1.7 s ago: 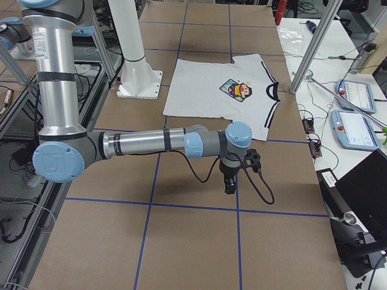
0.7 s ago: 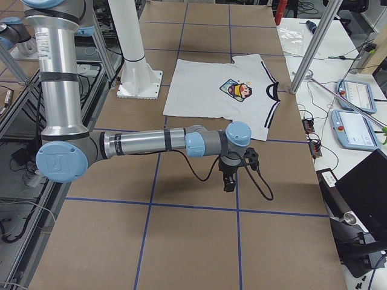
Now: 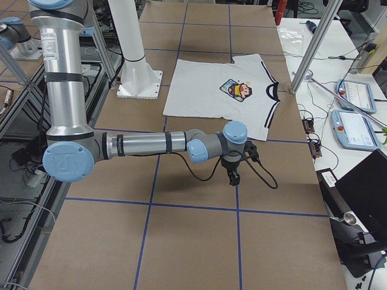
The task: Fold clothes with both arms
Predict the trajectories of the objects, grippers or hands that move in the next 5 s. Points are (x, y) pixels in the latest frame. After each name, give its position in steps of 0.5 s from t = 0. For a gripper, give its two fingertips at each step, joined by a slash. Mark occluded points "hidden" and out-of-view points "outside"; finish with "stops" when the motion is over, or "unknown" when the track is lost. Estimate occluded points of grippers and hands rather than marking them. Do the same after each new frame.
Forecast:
robot's right gripper: (224, 166)/(232, 183) (239, 140)/(246, 154) (255, 127)/(257, 141) (266, 132)/(265, 145) (268, 133)/(266, 144) (267, 137)/(266, 142) (267, 135)/(267, 135) (263, 109)/(262, 109) (266, 106)/(266, 106) (269, 107)/(269, 107) (268, 97)/(268, 103)

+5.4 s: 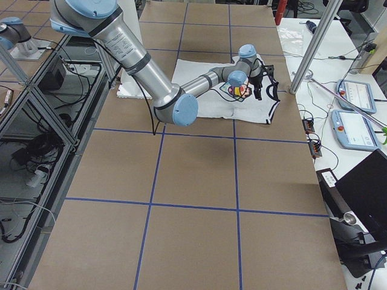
robot's left gripper: (233, 2)/(230, 5) (239, 16)/(238, 19) (251, 36)/(252, 40) (258, 49)/(259, 53) (257, 51)/(258, 55) (255, 53)/(256, 57) (255, 55)/(256, 57) (257, 55)/(257, 55) (263, 52)/(263, 52) (260, 61)/(260, 61) (262, 66)/(262, 66)
robot's right gripper: (259, 88)/(258, 99) (245, 78)/(243, 91) (241, 77)/(239, 90) (239, 78)/(237, 91) (238, 79)/(236, 92) (237, 79)/(236, 92) (237, 79)/(236, 91) (238, 78)/(236, 91) (238, 78)/(237, 91) (238, 80)/(237, 93) (238, 81)/(237, 94)

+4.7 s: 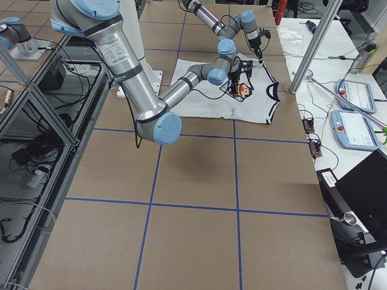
robot's left gripper: (261, 64)/(261, 64) (263, 66)/(263, 66) (262, 69)/(262, 69) (260, 68)/(262, 71) (249, 65)/(250, 67) (231, 58)/(232, 60) (228, 59)/(228, 61) stops
robot's right gripper: (238, 81)/(237, 94) (238, 82)/(237, 95) (238, 83)/(237, 95) (238, 82)/(236, 95) (231, 78)/(228, 91) (202, 82)/(195, 94) (176, 94)/(167, 103) (172, 104)/(162, 112) (170, 106)/(161, 114) (170, 109)/(161, 115) (169, 111)/(162, 115)

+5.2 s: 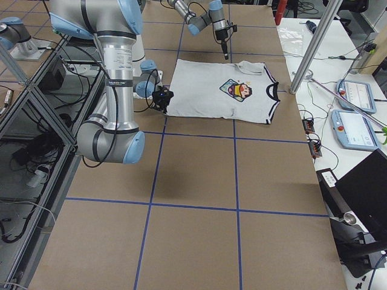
robot's left gripper: (227, 59)/(227, 60) (225, 56)/(225, 57) (213, 53)/(214, 55) (198, 53)/(200, 55) (189, 55)/(191, 59) (181, 58)/(183, 62) (178, 59)/(180, 63) (178, 60)/(180, 64) stops

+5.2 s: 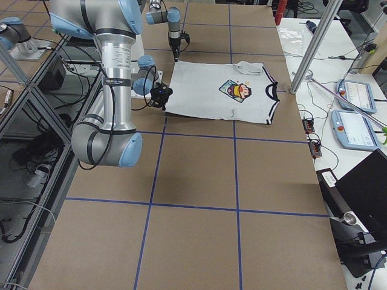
white printed T-shirt: (221, 91) (217, 89) (217, 88) (223, 89) (229, 89) (235, 89) (238, 89) stops
robot's left gripper: (176, 63)/(176, 63) (171, 58)/(171, 58) (168, 49)/(168, 49) (191, 46)/(191, 46) (222, 47)/(222, 47) (237, 48)/(237, 48) (244, 54)/(244, 54) (246, 58)/(247, 58) (247, 59)/(247, 59) (248, 58)/(248, 58) (251, 54)/(251, 55)
robot's right gripper: (164, 110)/(164, 111) (164, 108)/(164, 108) (163, 99)/(163, 99) (185, 96)/(185, 96) (221, 101)/(221, 101) (240, 104)/(240, 104) (249, 105)/(249, 105) (253, 108)/(253, 109) (256, 110)/(255, 111) (255, 112)/(255, 112) (259, 111)/(256, 115)

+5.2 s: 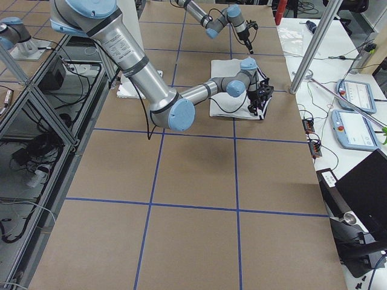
white printed T-shirt: (238, 89) (238, 89) (238, 89) (238, 89) (238, 89) (237, 89) (232, 92) (226, 94) (220, 97) (199, 100) (186, 103)
robot's left gripper: (252, 52)/(253, 54) (252, 51)/(253, 52) (251, 51)/(252, 52) (251, 51)/(251, 52) (251, 51)/(252, 52) (251, 51)/(252, 52) (251, 51)/(252, 52) (251, 50)/(252, 51) (241, 46)/(241, 47) (223, 48)/(226, 46) (209, 52)/(213, 50)
robot's right gripper: (260, 108)/(256, 114) (244, 101)/(239, 108) (222, 105)/(214, 114) (215, 109)/(207, 117) (216, 110)/(209, 117) (217, 110)/(210, 117) (214, 112)/(214, 112) (209, 108)/(209, 108) (181, 104)/(181, 104) (151, 94)/(150, 95) (157, 95)/(149, 100)

